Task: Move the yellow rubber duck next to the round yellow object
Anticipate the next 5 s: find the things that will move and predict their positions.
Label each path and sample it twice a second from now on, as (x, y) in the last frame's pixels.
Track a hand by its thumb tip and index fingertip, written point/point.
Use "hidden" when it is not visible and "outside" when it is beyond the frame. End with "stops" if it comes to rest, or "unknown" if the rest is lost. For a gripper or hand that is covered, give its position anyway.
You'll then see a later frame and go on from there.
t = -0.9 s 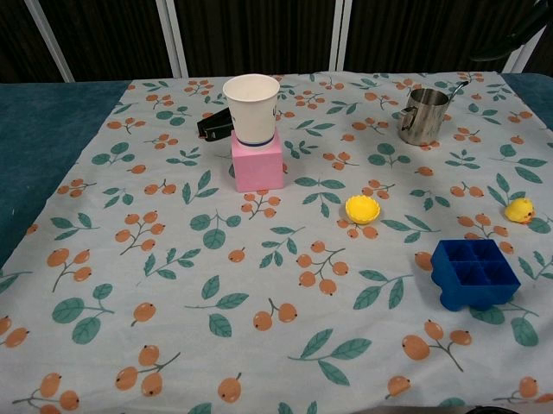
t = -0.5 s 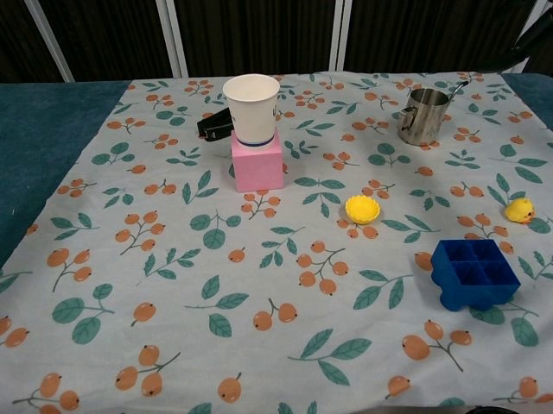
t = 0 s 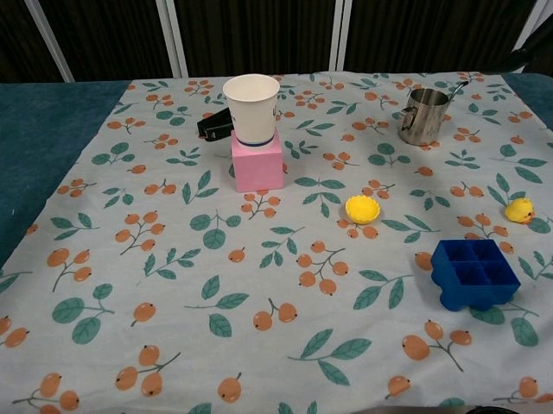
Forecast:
yellow rubber duck: (519, 210) (519, 210) (519, 210) (519, 210) (519, 210) (520, 211) (520, 212) (512, 207) (452, 178) (384, 185) (375, 200)
five-fingered robot hand: (481, 71)/(475, 2) (512, 103)/(488, 31) (535, 175)/(512, 129) (535, 206)/(519, 172) (534, 219)/(524, 194) (527, 225)/(521, 201) (520, 223)/(516, 204) (512, 218)/(507, 198) (453, 190)/(447, 169) (385, 197)/(378, 176) (375, 211)/(369, 191)

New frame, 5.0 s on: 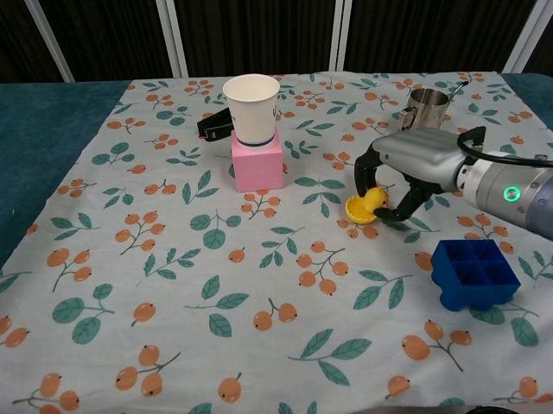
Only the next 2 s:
yellow rubber duck: (375, 200) (369, 201) (360, 204) stops
five-fingered robot hand: (375, 211)/(370, 191) (370, 212)/(364, 191) (369, 215)/(357, 186) (389, 205)/(364, 155) (494, 152)/(459, 91)

